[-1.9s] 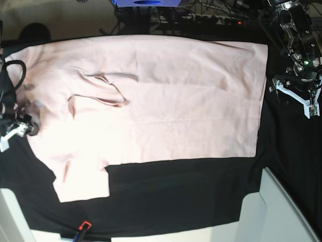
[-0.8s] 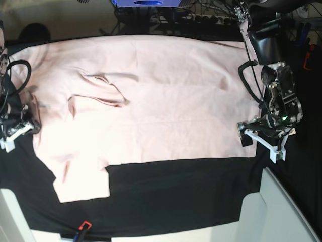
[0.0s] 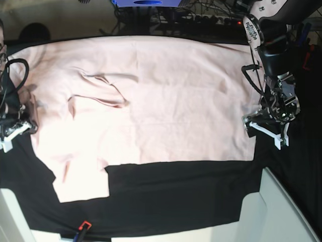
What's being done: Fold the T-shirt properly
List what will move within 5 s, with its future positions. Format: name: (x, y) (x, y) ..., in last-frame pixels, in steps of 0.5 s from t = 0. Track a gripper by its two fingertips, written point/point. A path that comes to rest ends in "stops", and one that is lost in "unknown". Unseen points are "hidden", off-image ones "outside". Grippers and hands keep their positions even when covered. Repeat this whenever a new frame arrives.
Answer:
pale pink T-shirt: (138, 105) (138, 105) (138, 105) (138, 105) (138, 105) (138, 105) (138, 105) (138, 105) (137, 105) (136, 103) (132, 100)
robot's left gripper: (269, 117)/(246, 125) (263, 117)/(238, 125) (253, 120)/(246, 122) (254, 121)/(254, 121) (273, 119)/(258, 128) (262, 123)/(247, 132) (249, 128)/(238, 133) (243, 128)/(242, 128) (251, 129)/(251, 129) (254, 121)/(253, 121) (255, 112)/(254, 112)
robot's right gripper: (37, 129)/(37, 129) (37, 127)/(37, 127) (37, 127)/(37, 127) (38, 127)/(38, 127) (38, 127)/(38, 127) (37, 127)/(37, 127) (38, 127)/(37, 127) (38, 127)/(37, 127) (36, 136)/(35, 136) (29, 131)/(28, 131) (26, 130)/(25, 129)

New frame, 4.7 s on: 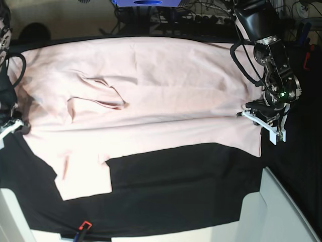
pale pink T-shirt: (134, 102) (131, 98) (128, 95) (126, 92) (125, 91) stops
robot's left gripper: (255, 119)/(254, 119) (256, 108)/(256, 108) (247, 101)/(246, 101) (252, 99)/(251, 99) (251, 84)/(250, 84) (262, 75)/(249, 75) (286, 79)/(274, 81) (290, 80)/(277, 82) (290, 81)/(277, 83) (290, 82)/(277, 84) (289, 95)/(273, 98)
robot's right gripper: (29, 131)/(29, 131) (25, 123)/(25, 123) (22, 119)/(22, 119) (21, 117)/(21, 117) (25, 100)/(24, 100) (17, 96)/(1, 92) (28, 135)/(14, 132) (44, 145)/(32, 140) (40, 131)/(28, 127) (41, 128)/(35, 126) (40, 126)/(40, 125)

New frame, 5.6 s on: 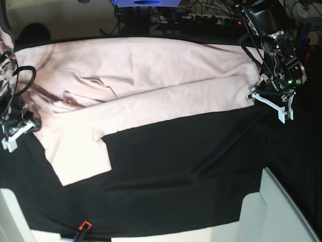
pale pink T-shirt: (125, 90) (125, 90) (126, 90) (129, 93) (132, 97) (134, 101) (135, 105) (135, 105) (134, 102) stops
robot's left gripper: (271, 94)/(254, 99) (263, 97)/(249, 105) (247, 102)/(246, 103) (255, 120)/(254, 120) (260, 132)/(258, 133) (263, 153)/(261, 154) (256, 159)/(255, 159) (259, 158)/(258, 158) (257, 147)/(256, 147) (261, 146)/(260, 146) (262, 145)/(261, 145)
robot's right gripper: (40, 125)/(40, 125) (40, 124)/(40, 124) (40, 124)/(40, 124) (39, 132)/(38, 132) (33, 147)/(33, 147) (30, 155)/(29, 155) (28, 163)/(27, 163) (25, 163)/(24, 163) (20, 155)/(20, 155) (21, 149)/(21, 149) (22, 150)/(21, 150)

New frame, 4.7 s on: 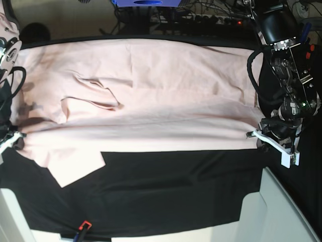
pale pink T-shirt: (134, 99) (134, 102) (134, 102) (135, 101) (135, 100) (134, 103) (134, 102) (133, 100) (132, 99) (130, 95) (128, 90)
robot's left gripper: (261, 145)/(259, 145) (269, 144)/(267, 145) (269, 145)/(268, 145) (269, 143)/(268, 144) (271, 141)/(270, 141) (272, 142)/(271, 142) (272, 143)/(270, 143) (271, 138)/(269, 138) (260, 130)/(259, 130) (259, 124)/(258, 124) (251, 103)/(250, 103)
robot's right gripper: (22, 145)/(21, 145) (22, 154)/(21, 153) (23, 164)/(22, 164) (26, 159)/(25, 159) (31, 155)/(31, 155) (26, 164)/(25, 164) (23, 160)/(23, 160) (25, 155)/(24, 155) (25, 159)/(24, 159) (25, 152)/(24, 152) (29, 127)/(28, 127)

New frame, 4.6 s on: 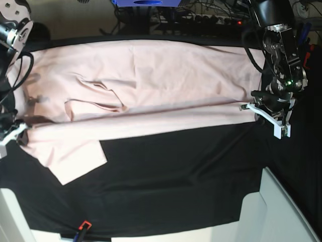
pale pink T-shirt: (129, 93) (128, 89) (126, 86) stops
robot's left gripper: (258, 119)/(257, 119) (250, 102)/(249, 102) (255, 102)/(254, 102) (256, 102)/(255, 102) (254, 97)/(253, 96) (281, 103)/(266, 103) (289, 111)/(274, 111) (290, 106)/(274, 106) (289, 106)/(274, 105) (289, 106)/(274, 105) (287, 100)/(272, 100)
robot's right gripper: (26, 144)/(26, 143) (29, 126)/(28, 126) (25, 120)/(25, 120) (27, 112)/(27, 112) (32, 105)/(31, 105) (24, 105)/(10, 103) (36, 145)/(20, 144) (55, 154)/(39, 150) (63, 144)/(47, 141) (49, 144)/(33, 142) (61, 142)/(47, 140)

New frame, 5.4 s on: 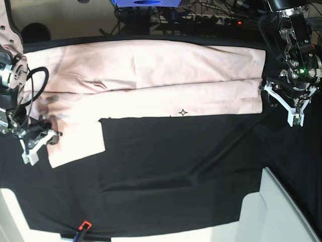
pale pink T-shirt: (126, 85) (129, 84) (132, 82) (134, 81) stops
robot's left gripper: (287, 100)/(272, 99) (286, 100)/(271, 100) (286, 102)/(271, 102) (284, 97)/(270, 97) (285, 97)/(271, 97) (284, 97)/(270, 97) (284, 97)/(270, 97) (275, 101)/(261, 102) (251, 102)/(236, 102) (257, 84)/(242, 83) (260, 82)/(246, 81)
robot's right gripper: (58, 139)/(57, 139) (44, 133)/(44, 133) (35, 111)/(35, 111) (34, 90)/(34, 90) (32, 82)/(31, 82) (33, 75)/(17, 76) (23, 74)/(7, 73) (25, 76)/(19, 76) (26, 73)/(26, 73) (26, 70)/(26, 70) (25, 74)/(24, 74)

